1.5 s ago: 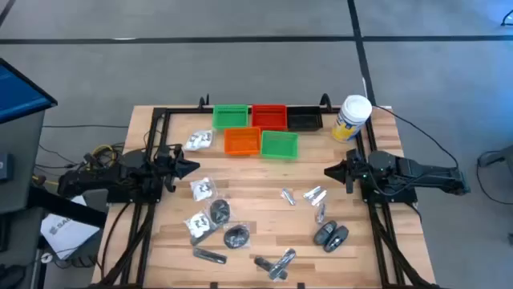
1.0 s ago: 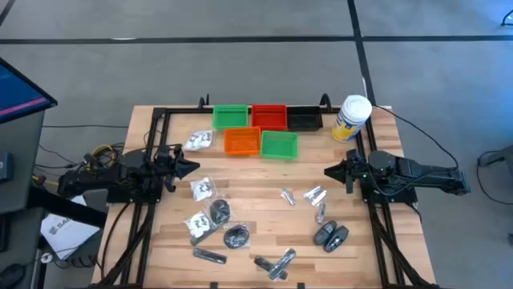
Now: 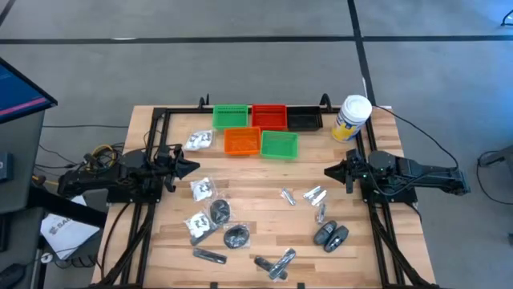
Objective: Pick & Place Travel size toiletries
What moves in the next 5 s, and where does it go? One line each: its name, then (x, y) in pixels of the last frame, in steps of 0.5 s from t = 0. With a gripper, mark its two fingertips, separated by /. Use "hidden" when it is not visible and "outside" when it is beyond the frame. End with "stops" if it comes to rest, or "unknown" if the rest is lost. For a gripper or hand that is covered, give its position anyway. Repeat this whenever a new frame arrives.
robot's left gripper: (200, 165)/(200, 166) (199, 158)/(199, 159) (196, 151)/(196, 151) (177, 127)/(177, 127) (175, 122)/(175, 122) (183, 124)/(183, 124) (208, 133)/(208, 133) (222, 133)/(222, 133) (222, 126)/(222, 126) (221, 124)/(221, 124) (216, 119)/(215, 119)
robot's right gripper: (324, 172)/(325, 170) (324, 172)/(325, 170) (324, 172)/(325, 170) (324, 166)/(324, 164) (331, 147)/(331, 145) (345, 135)/(344, 133) (346, 135)/(344, 134) (346, 136)/(344, 135) (353, 132)/(350, 132) (340, 127)/(337, 125) (323, 129)/(320, 128)

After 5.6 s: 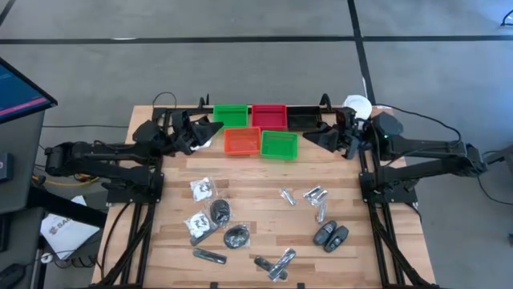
robot's left gripper: (224, 123)/(224, 124) (229, 125)/(229, 125) (232, 133)/(232, 134) (236, 147)/(236, 147) (245, 160)/(245, 161) (249, 172)/(249, 173) (250, 165)/(250, 165) (250, 150)/(250, 150) (249, 161)/(249, 161) stops
robot's right gripper: (304, 136)/(302, 135) (303, 138)/(301, 136) (303, 137)/(301, 136) (303, 137)/(301, 136) (301, 140)/(299, 138) (296, 153)/(295, 152) (295, 167)/(295, 165) (288, 189)/(289, 188) (286, 206)/(286, 206) (291, 209)/(292, 208) (288, 202)/(292, 198)

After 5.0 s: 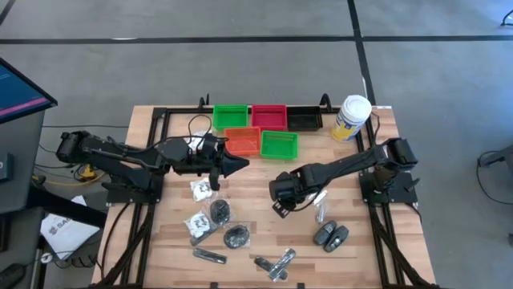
robot's left gripper: (249, 162)/(249, 162) (249, 167)/(249, 168) stops
robot's right gripper: (288, 202)/(292, 198) (285, 200)/(291, 194) (282, 199)/(289, 194) (286, 201)/(294, 197) (286, 200)/(294, 197) (287, 203)/(295, 199) (285, 199)/(293, 196) (286, 203)/(293, 200) (290, 203)/(295, 201) (297, 200)/(300, 199) (296, 185)/(299, 184)

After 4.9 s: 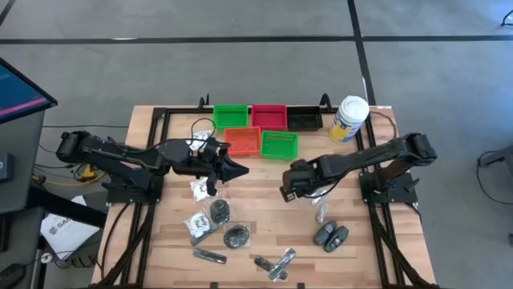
small silver tube: hidden hidden hidden (304, 126) (307, 121) (313, 121) (313, 118) (313, 117) hidden hidden hidden
robot's left gripper: (249, 171)/(249, 171) (249, 171)/(249, 171) (249, 171)/(249, 171) (249, 171)/(249, 172) (249, 172)/(249, 173) (249, 173)/(249, 174) (249, 169)/(249, 169) (249, 168)/(249, 168) (250, 155)/(250, 155) (248, 139)/(248, 139) (248, 142)/(248, 143)
robot's right gripper: (297, 189)/(299, 188) (293, 161)/(295, 161) (295, 138)/(297, 138) (306, 115)/(308, 116) (306, 117)/(308, 117) (313, 116)/(316, 116) (310, 112)/(313, 112) (311, 112)/(313, 111) (310, 114)/(311, 112) (310, 118)/(310, 116) (306, 128)/(306, 126)

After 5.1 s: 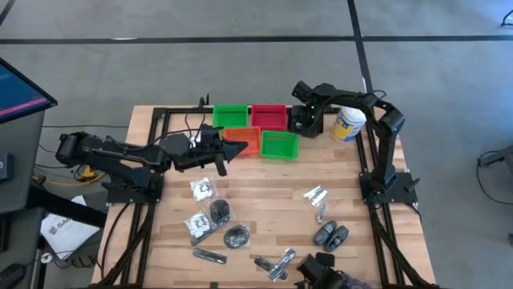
robot's left gripper: (248, 143)/(248, 144) (248, 143)/(248, 143) (248, 141)/(248, 142) (247, 141)/(248, 141) (247, 139)/(247, 139) (246, 134)/(246, 134) (246, 134)/(246, 134) (248, 140)/(248, 140) (249, 162)/(249, 163) (249, 170)/(249, 170) (249, 170)/(249, 170)
robot's right gripper: (306, 128)/(307, 126) (309, 124)/(309, 122) (307, 122)/(308, 117) (308, 115)/(309, 110) (310, 119)/(311, 114) (312, 103)/(314, 98) (319, 103)/(322, 97) (318, 123)/(321, 118) (315, 145)/(318, 141) (317, 167)/(321, 163) (334, 182)/(339, 178)

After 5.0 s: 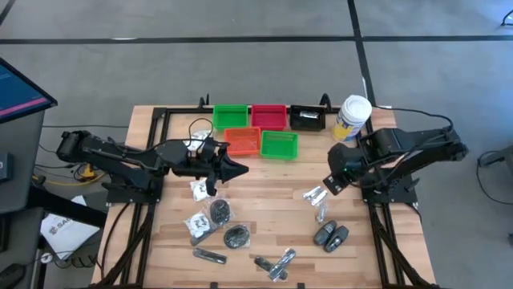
dark gray deodorant stick: (336, 238) (336, 238) (336, 238) (336, 238) (336, 238) (336, 238) (336, 238) (332, 233) (325, 226) (316, 218) (314, 215)
dark gray deodorant stick: (325, 233) (325, 233) (325, 233) (325, 233) (325, 233) (325, 233) (325, 233) (321, 228) (313, 220) (302, 211) (300, 210)
small clear bottle: (321, 213) (321, 213) (321, 213) (321, 213) (321, 213) (321, 213) (321, 213) (319, 212) (316, 207) (312, 200) hidden
robot's right gripper: (334, 182)/(339, 178) (338, 199)/(342, 195) (348, 213)/(354, 210) (348, 221)/(354, 219) (344, 237)/(352, 235) (333, 250)/(345, 248) (332, 253)/(344, 252) (337, 245)/(348, 243) (322, 227)/(331, 225) (309, 224)/(317, 223) (310, 207)/(312, 206)

